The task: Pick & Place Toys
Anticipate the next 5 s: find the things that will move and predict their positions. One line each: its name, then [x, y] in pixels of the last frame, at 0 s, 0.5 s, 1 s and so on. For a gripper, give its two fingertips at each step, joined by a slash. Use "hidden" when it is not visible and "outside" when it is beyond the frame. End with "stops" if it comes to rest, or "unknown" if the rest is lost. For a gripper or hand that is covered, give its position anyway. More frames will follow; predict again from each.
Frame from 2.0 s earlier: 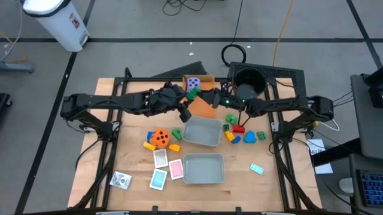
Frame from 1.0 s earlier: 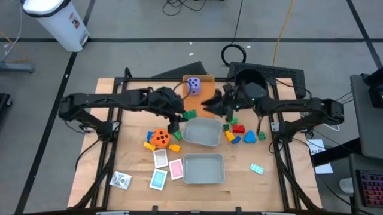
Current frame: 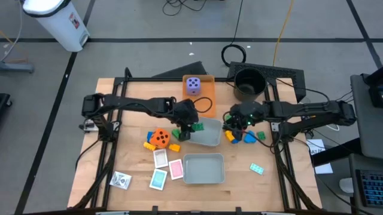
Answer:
robot's left gripper: [195, 126]/[195, 131] [198, 120]/[198, 125] [196, 124]/[196, 129] [188, 126]/[188, 132] [188, 126]/[188, 132] [188, 125]/[189, 131] [195, 116]/[197, 123] [193, 108]/[194, 115] [191, 115]/[193, 122] stops
robot's right gripper: [223, 128]/[224, 124] [229, 127]/[230, 123] [231, 123]/[233, 119] [231, 122]/[233, 119] [229, 121]/[231, 118] [229, 120]/[231, 116] [226, 119]/[228, 116] [226, 122]/[228, 118] [232, 120]/[234, 116] stops

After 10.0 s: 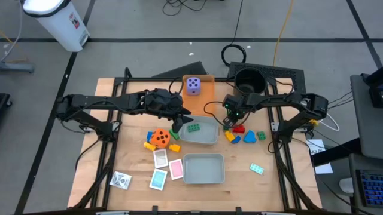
bright green stepped block: hidden hidden [223, 101] [215, 100] [209, 99] [206, 99] [206, 100] [206, 101] [205, 101] [204, 101] [195, 98]
robot's left gripper: [192, 113]/[194, 120] [192, 113]/[194, 120] [193, 111]/[196, 116] [199, 96]/[201, 101] [202, 92]/[203, 97] [206, 96]/[207, 101] [211, 97]/[212, 103] [211, 98]/[211, 102] [211, 99]/[211, 103] [210, 98]/[211, 102] [201, 90]/[201, 94]
robot's right gripper: [232, 119]/[234, 117] [231, 116]/[232, 116] [220, 106]/[220, 105] [212, 105]/[212, 105] [206, 104]/[206, 103] [204, 105]/[204, 105] [203, 107]/[203, 106] [203, 107]/[203, 107] [203, 108]/[202, 106] [206, 108]/[204, 104] [215, 101]/[212, 97]

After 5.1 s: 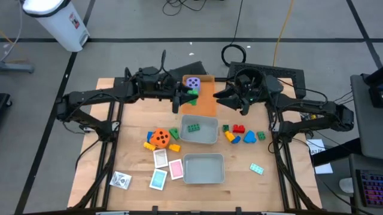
bright green stepped block: [193, 97] [189, 116] [194, 121] [198, 121] hidden hidden hidden hidden [192, 131] stops
robot's left gripper: [198, 92]/[198, 96] [194, 113]/[195, 118] [197, 118]/[198, 123] [197, 126]/[197, 132] [197, 133]/[196, 138] [196, 135]/[196, 140] [197, 135]/[196, 140] [193, 130]/[193, 135] [193, 129]/[193, 136] [201, 122]/[202, 129] [213, 120]/[214, 127]
robot's right gripper: [217, 100]/[214, 96] [220, 105]/[219, 100] [220, 106]/[219, 102] [221, 102]/[223, 98] [226, 100]/[228, 96] [226, 100]/[228, 97] [225, 103]/[228, 100] [224, 105]/[225, 103] stops

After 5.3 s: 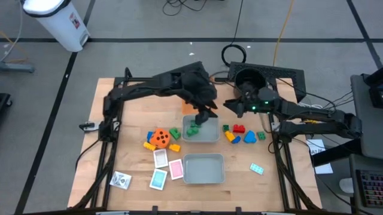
red block: [239, 129] [239, 129] [239, 129] hidden hidden hidden hidden [239, 129] [236, 125] [219, 112] [208, 108]
robot's left gripper: [218, 110]/[218, 118] [213, 108]/[214, 116] [202, 106]/[203, 113] [192, 99]/[193, 106] [190, 106]/[191, 111] [190, 107]/[191, 112] [190, 107]/[191, 112] [190, 107]/[191, 112] [190, 106]/[191, 112] [191, 101]/[192, 108] [200, 101]/[199, 107]
robot's right gripper: [223, 103]/[225, 101] [223, 104]/[224, 102] [227, 103]/[228, 98] [234, 126]/[235, 119] [243, 138]/[244, 131] [241, 134]/[243, 128] [241, 131]/[242, 125] [241, 127]/[241, 125] [240, 125]/[240, 125] [215, 111]/[215, 110] [205, 109]/[205, 109]

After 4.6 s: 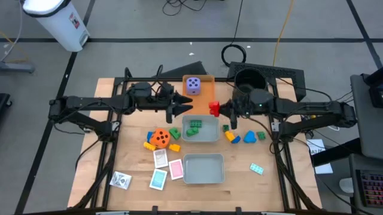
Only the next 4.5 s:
red block: [214, 109] [206, 108] [206, 108] [206, 109] [206, 109] [206, 109] [208, 105] [207, 103] [206, 102] [204, 101]
robot's left gripper: [193, 100]/[193, 107] [201, 103]/[200, 108] [203, 103]/[203, 109] [214, 105]/[213, 111] [214, 107]/[213, 113] [214, 109]/[212, 115] [211, 101]/[210, 107] [211, 103]/[210, 107] [211, 103]/[210, 108] [209, 100]/[208, 104]
robot's right gripper: [213, 110]/[213, 109] [204, 109]/[204, 109] [204, 109]/[204, 109] [204, 109]/[204, 109] [204, 109]/[204, 109] [204, 108]/[204, 108] [206, 105]/[206, 104] [205, 105]/[205, 104] [206, 106]/[205, 105] [211, 103]/[211, 98]

